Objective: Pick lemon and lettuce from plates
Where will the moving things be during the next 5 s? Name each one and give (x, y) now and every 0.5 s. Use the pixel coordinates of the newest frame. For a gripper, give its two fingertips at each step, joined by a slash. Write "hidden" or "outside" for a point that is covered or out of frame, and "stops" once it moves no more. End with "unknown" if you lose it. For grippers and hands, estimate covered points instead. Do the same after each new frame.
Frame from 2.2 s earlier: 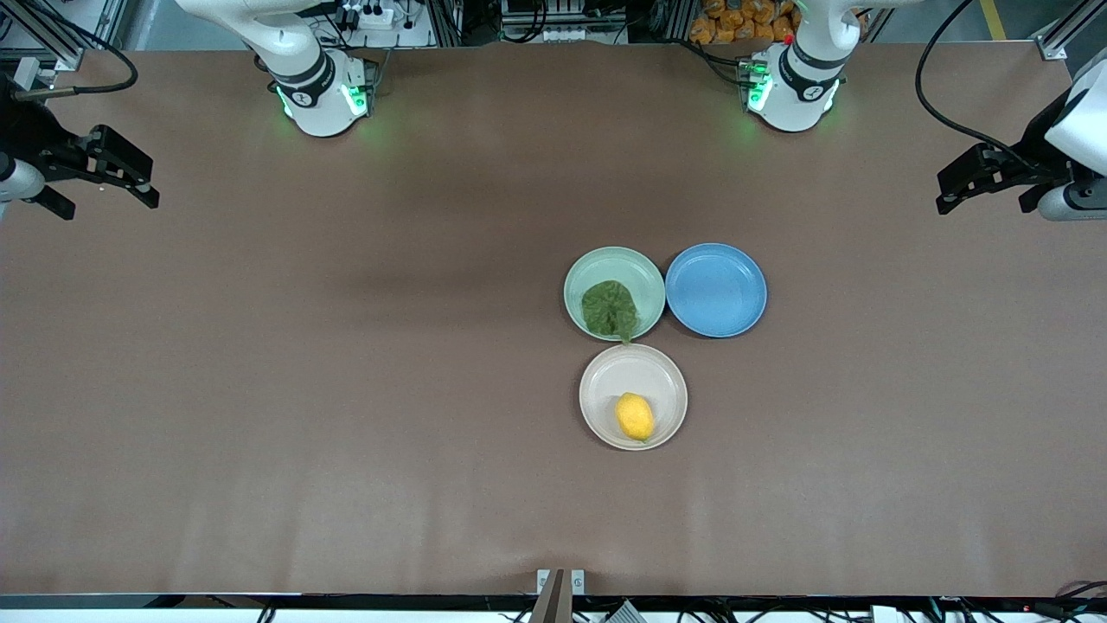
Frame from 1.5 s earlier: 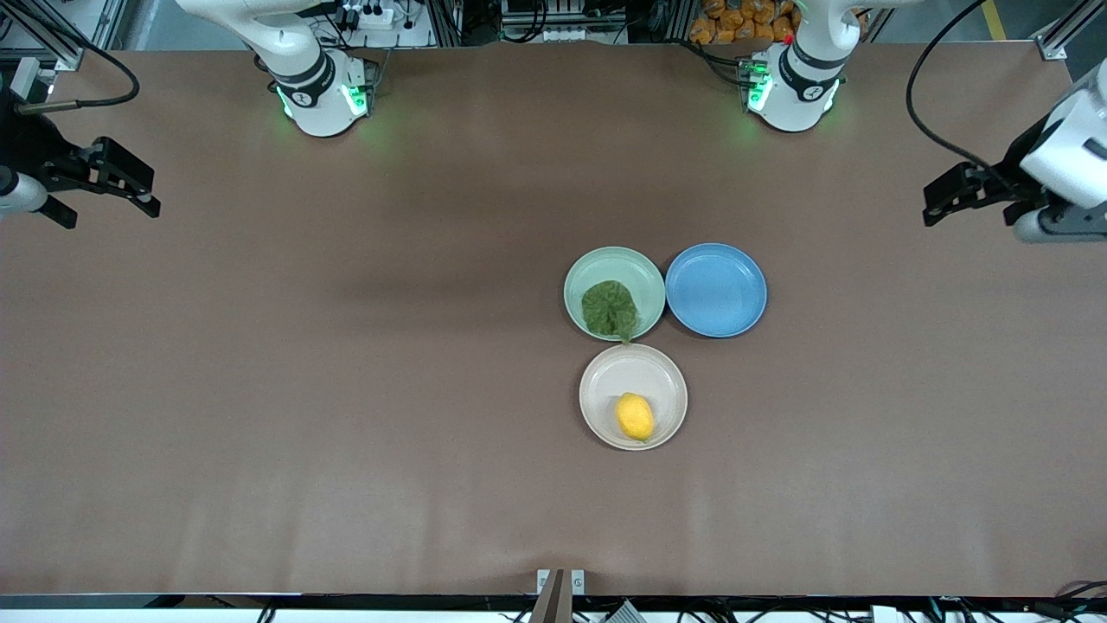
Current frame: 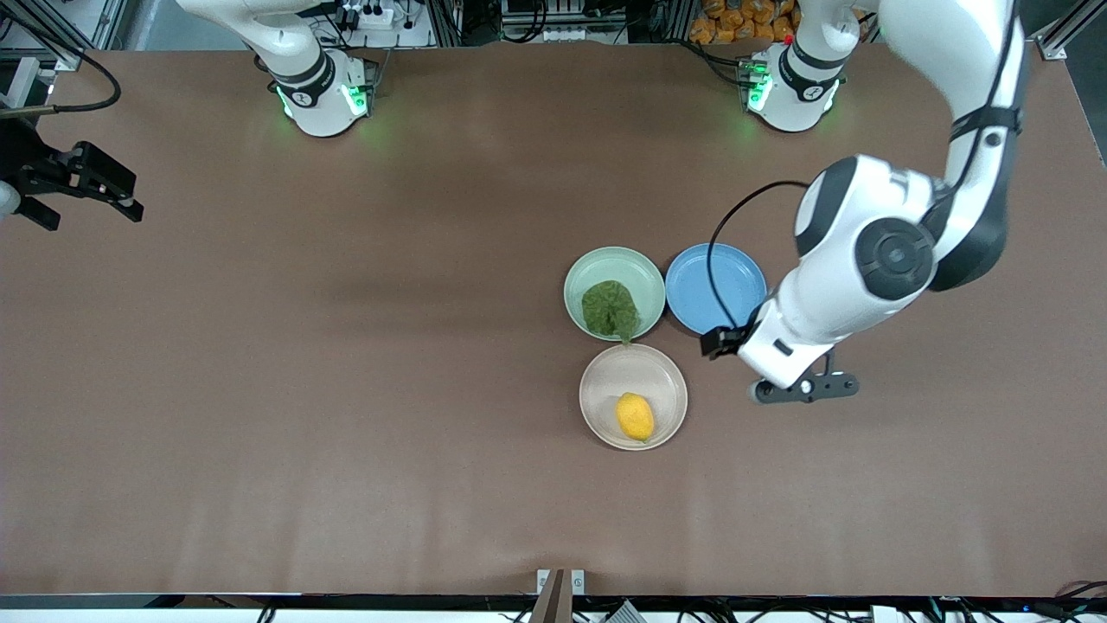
yellow lemon: (635, 415) (635, 415) (635, 415) (635, 415) (635, 415) (635, 415) (639, 417) (644, 417) (666, 403) (710, 370) (759, 360)
robot's left gripper: (713, 354)/(770, 349) (676, 393)/(725, 374) (638, 410)/(683, 388) (626, 418)/(668, 398) (616, 423)/(657, 405) (615, 426)/(655, 408) (616, 424)/(644, 412) (626, 419)/(655, 406) (645, 404)/(675, 388) (686, 363)/(716, 347) (741, 351)/(770, 336)
robot's right gripper: (61, 223)/(138, 215) (76, 224)/(153, 214) (147, 225)/(220, 215) (202, 232)/(273, 223) (271, 250)/(339, 245) (324, 254)/(389, 254) (343, 259)/(407, 261) (376, 258)/(439, 258) (477, 251)/(534, 254) (544, 254)/(597, 261) (578, 270)/(626, 283)

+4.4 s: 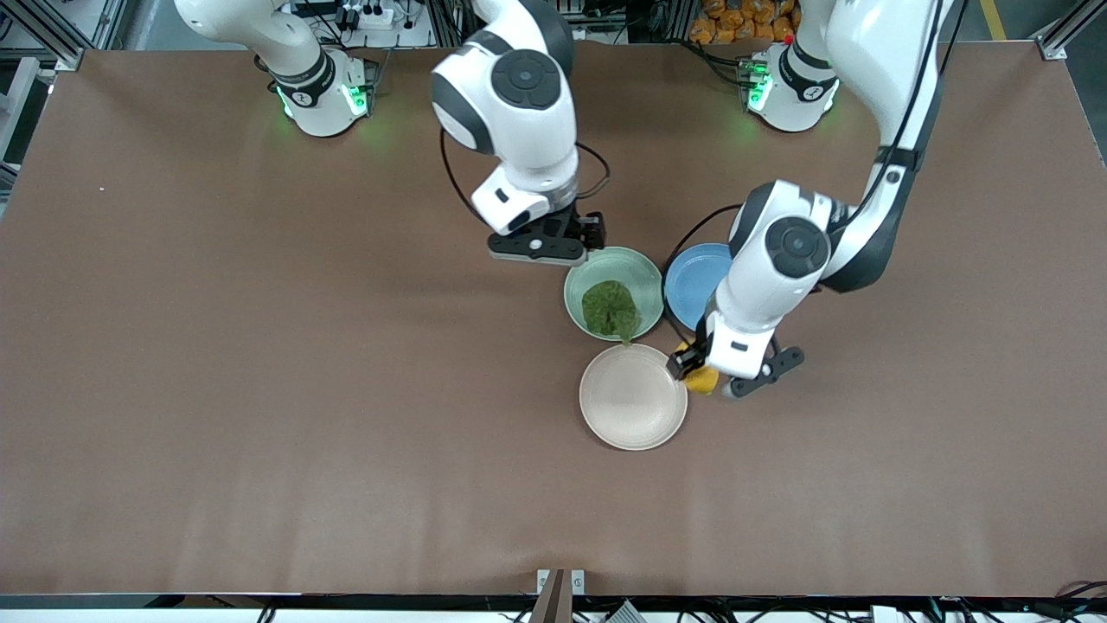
yellow lemon: (699, 372) (747, 362) (796, 353) (834, 346) (851, 347) (863, 350) stops
green lettuce leaf: (609, 310) (609, 310) (609, 310) (609, 310) (609, 310) (609, 310) (611, 310) (579, 309) (476, 323) (347, 342) (232, 360)
robot's left gripper: (678, 375)/(707, 359) (727, 349)/(757, 334) (778, 354)/(808, 341) (812, 349)/(842, 335) (833, 353)/(862, 340) (852, 362)/(881, 349) (849, 368)/(891, 350) (822, 366)/(867, 351) (827, 336)/(875, 321) (839, 325)/(891, 310) (861, 305)/(924, 296)
robot's right gripper: (529, 252)/(583, 257) (572, 265)/(621, 277) (587, 287)/(631, 301) (589, 303)/(630, 313) (596, 313)/(632, 320) (609, 321)/(619, 323) (615, 318)/(616, 318) (597, 302)/(599, 303) (449, 319)/(451, 319) (269, 335)/(271, 336) (226, 367)/(227, 368)

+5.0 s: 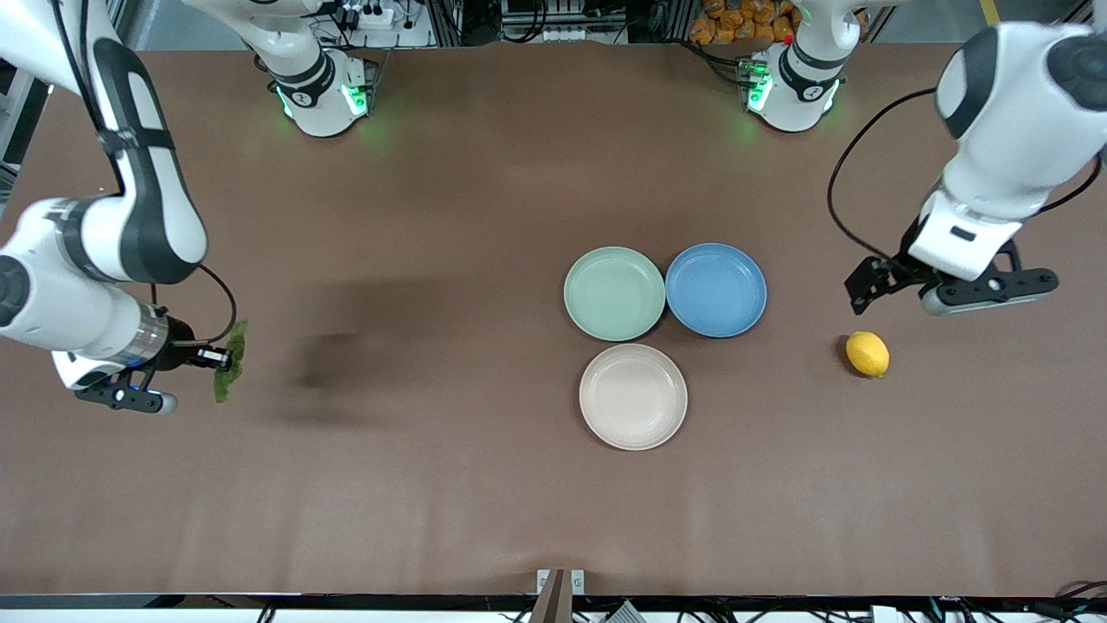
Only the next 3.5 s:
green lettuce leaf: (230, 360) (254, 359) (279, 359) (291, 358) stops
robot's left gripper: (858, 310)/(919, 300) (899, 240)/(969, 238) (910, 220)/(984, 220) stops
robot's right gripper: (223, 365)/(225, 365) (256, 371)/(258, 371) (219, 370)/(251, 376) (125, 302)/(181, 313) (72, 254)/(137, 264) (32, 208)/(106, 216) (12, 206)/(89, 210) (15, 203)/(91, 207)

